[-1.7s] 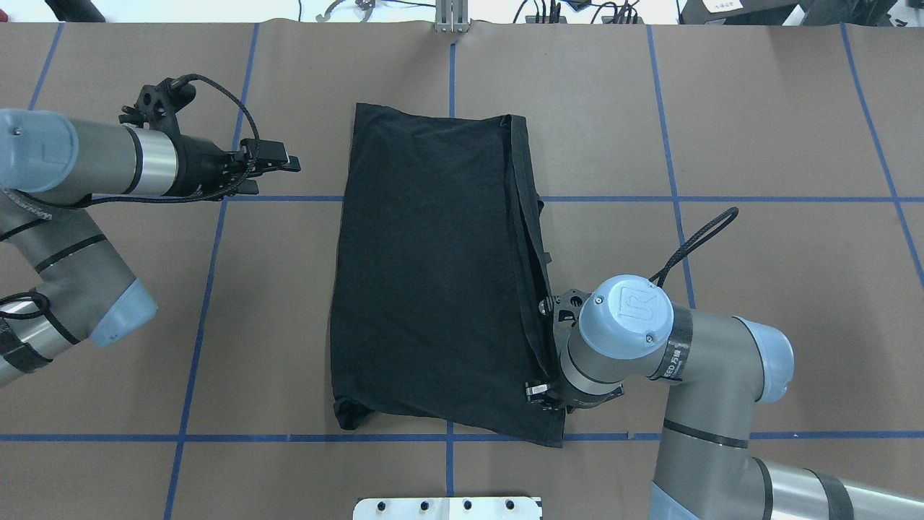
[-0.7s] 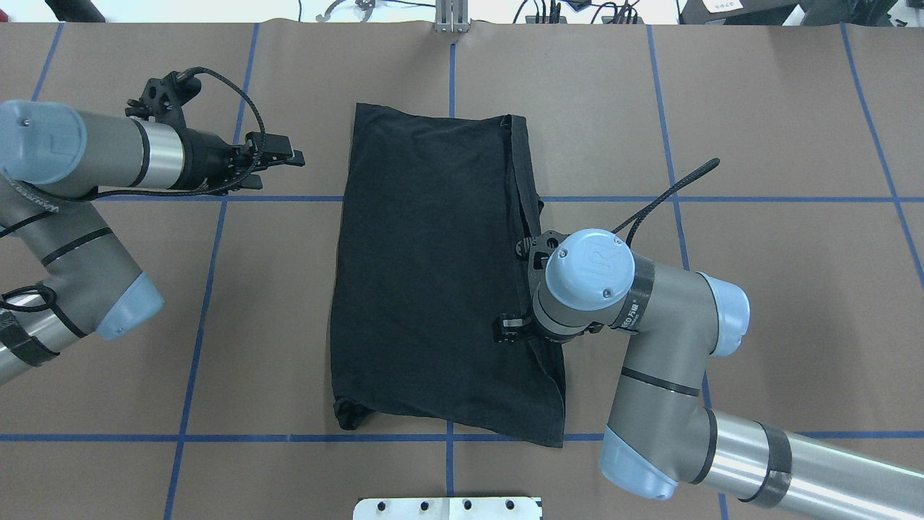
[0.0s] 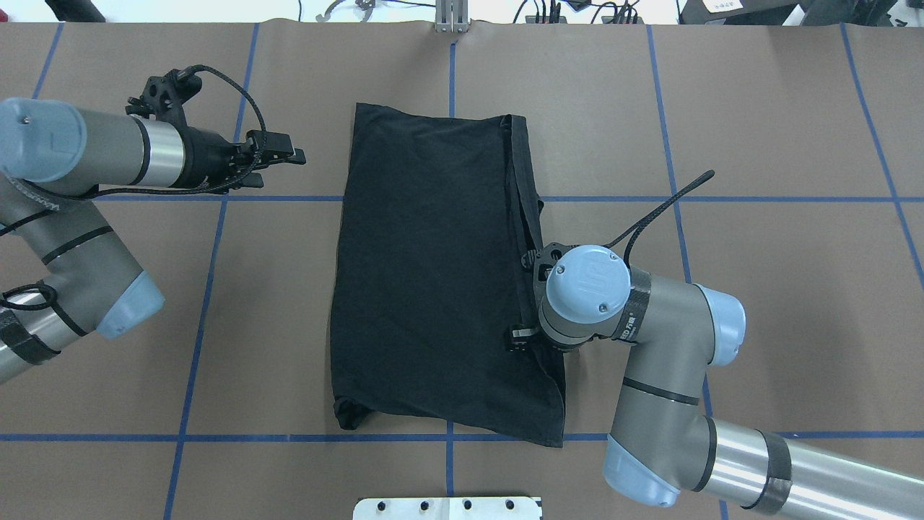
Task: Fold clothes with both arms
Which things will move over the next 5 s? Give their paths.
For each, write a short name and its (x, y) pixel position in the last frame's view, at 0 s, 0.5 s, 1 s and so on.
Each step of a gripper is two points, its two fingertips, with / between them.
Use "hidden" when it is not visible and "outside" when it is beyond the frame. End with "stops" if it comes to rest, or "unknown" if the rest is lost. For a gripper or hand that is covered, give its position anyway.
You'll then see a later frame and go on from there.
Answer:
robot's right gripper: (525, 346)/(578, 339) (530, 342)/(583, 334) (543, 335)/(595, 326) (562, 325)/(614, 314) (562, 311)/(614, 299) (525, 282)/(578, 270) (523, 278)/(574, 267) (534, 289)/(584, 277) (558, 273)/(607, 260) (569, 266)/(619, 253) (532, 238)/(584, 224)

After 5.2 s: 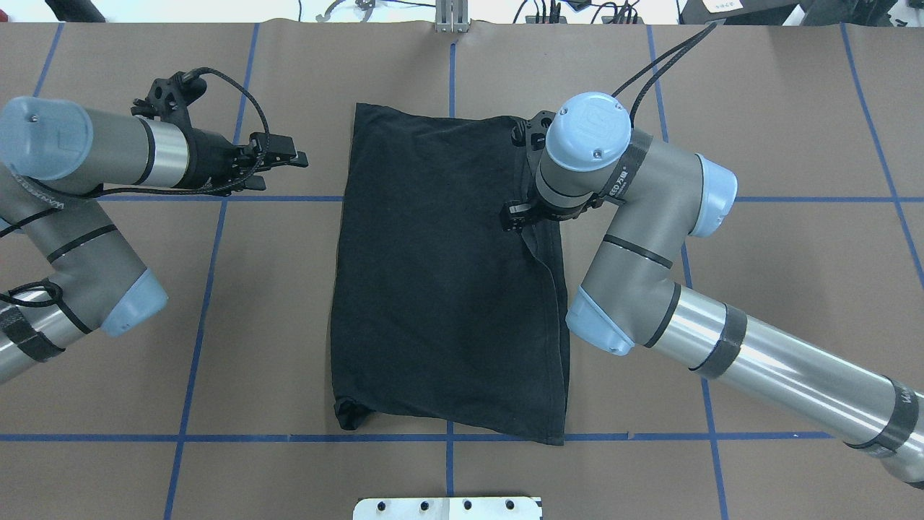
robot's left gripper: (266, 182)/(305, 162) (266, 183)/(304, 162) (266, 183)/(304, 162) (265, 183)/(304, 163) (265, 183)/(304, 163) (266, 184)/(304, 163) (268, 182)/(306, 162) (274, 176)/(312, 156) (276, 158)/(314, 136) (277, 153)/(316, 131) (280, 151)/(318, 129)
robot's right gripper: (520, 229)/(571, 215) (516, 231)/(565, 218) (518, 237)/(566, 224) (521, 241)/(568, 228) (531, 235)/(579, 221) (548, 230)/(595, 216) (556, 224)/(604, 210) (540, 202)/(589, 189) (522, 190)/(571, 178) (514, 196)/(560, 184) (516, 202)/(561, 190)

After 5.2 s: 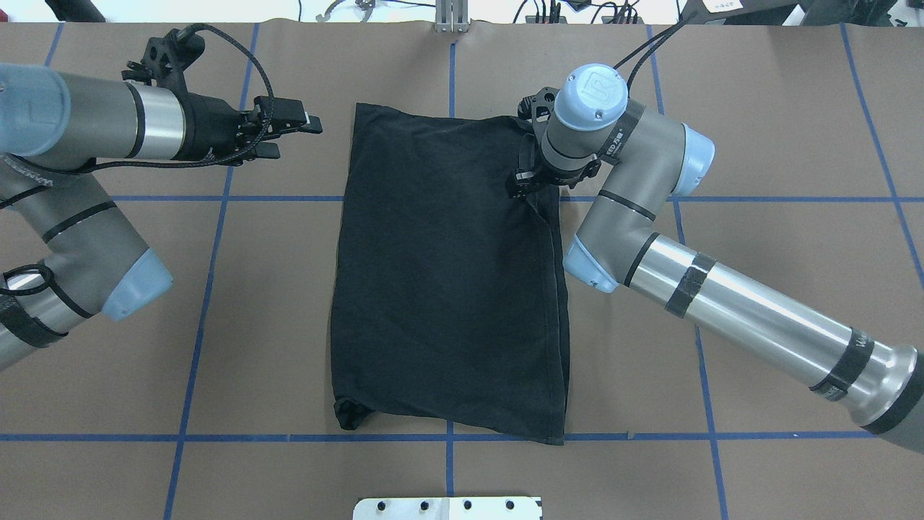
robot's left gripper: (280, 151)/(318, 129) (282, 150)/(321, 128) (283, 150)/(321, 128) (282, 149)/(320, 127) (282, 151)/(321, 129) (283, 152)/(321, 130) (284, 152)/(322, 130) (284, 152)/(322, 130) (274, 179)/(312, 153) (317, 282)/(350, 253) (318, 365)/(354, 340)
robot's right gripper: (523, 198)/(568, 186) (562, 177)/(607, 165) (572, 151)/(617, 139) (528, 129)/(575, 116) (517, 140)/(562, 125) (530, 151)/(575, 136) (549, 152)/(593, 138) (550, 143)/(596, 131) (559, 154)/(607, 151) (587, 187)/(637, 192) (590, 215)/(641, 223)

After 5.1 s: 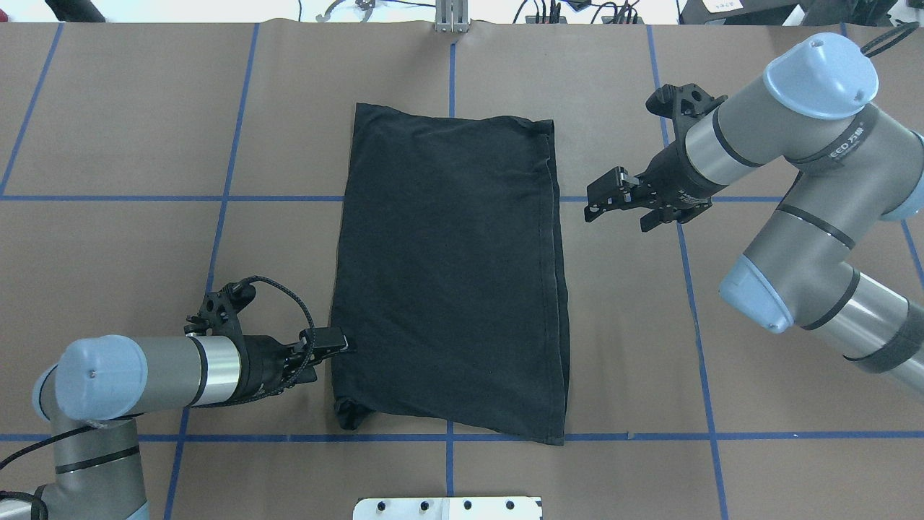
robot's left gripper: (317, 370)/(354, 345) (329, 410)/(368, 386) (347, 415)/(371, 400) (358, 402)/(359, 402) (366, 399)/(367, 398) (374, 401)/(375, 400) (375, 401)/(376, 400) stops
robot's right gripper: (588, 217)/(640, 226) (584, 221)/(635, 229) (584, 221)/(636, 230) (582, 226)/(634, 235) (552, 270)/(605, 283) (518, 321)/(571, 336) (506, 354)/(559, 371) (509, 388)/(564, 404) (514, 406)/(569, 422) (518, 411)/(573, 427) (517, 419)/(570, 434)

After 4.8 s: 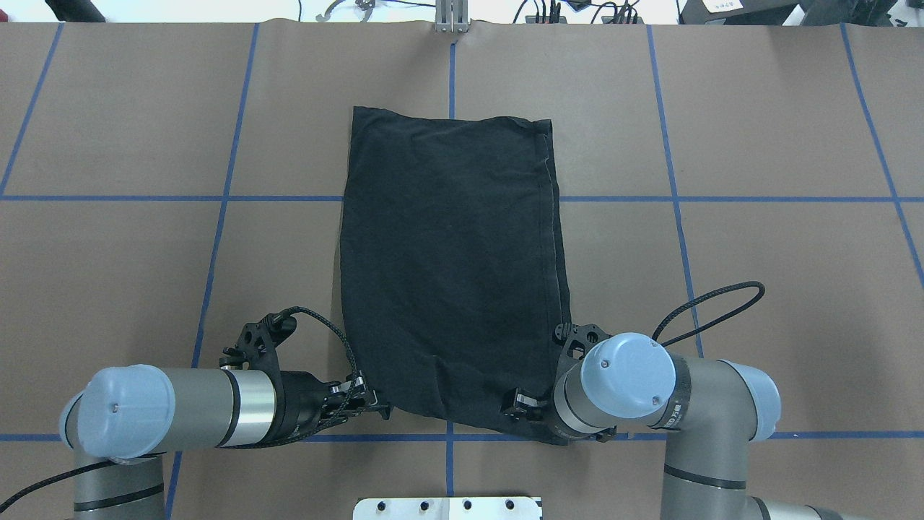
dark folded garment: (453, 273) (453, 273) (453, 273) (453, 272) (453, 272) (453, 284) (455, 318) (458, 320) (455, 286) (452, 247) (450, 235)
robot's left gripper: (381, 401)/(382, 400) (382, 400)/(383, 400) (381, 400)/(382, 399) (381, 399)/(382, 399) (381, 399)/(382, 399) (376, 402)/(377, 402) (368, 457)/(369, 457) (374, 465)/(375, 465) (374, 317)/(375, 317) (364, 184)/(365, 183) (356, 155)/(356, 154)
robot's right gripper: (518, 416)/(572, 431) (522, 422)/(562, 433) (521, 422)/(559, 433) (527, 417)/(549, 423) (536, 417)/(538, 418) (539, 431)/(541, 432) (546, 496)/(549, 497) (557, 446)/(560, 447) (543, 341)/(545, 342) (542, 237)/(544, 238) (539, 176)/(541, 178)

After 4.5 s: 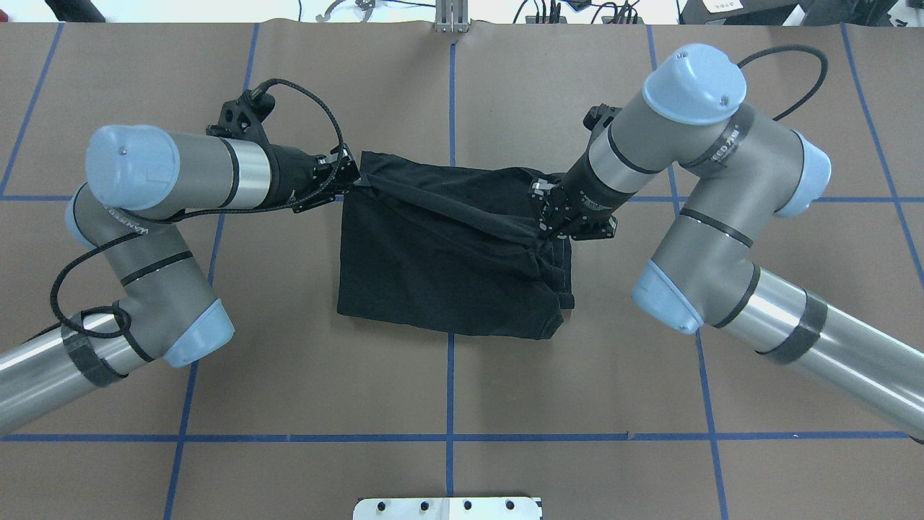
dark folded garment: (452, 247) (450, 235) (447, 224) stops
robot's left gripper: (364, 184)/(365, 183) (356, 155)/(356, 154) (371, 135)/(372, 134) (375, 125)/(387, 114) (358, 126)/(392, 92) (319, 126)/(354, 95) (205, 111)/(256, 98) (80, 78)/(141, 79) (19, 81)/(84, 91) outside/(36, 132) outside
robot's right gripper: (542, 237)/(544, 238) (539, 176)/(541, 178) (529, 160)/(531, 161) (526, 151)/(542, 161) (515, 128)/(559, 154) (544, 95)/(592, 121) (648, 102)/(705, 116) (771, 106)/(834, 106) (883, 121)/outside outside outside

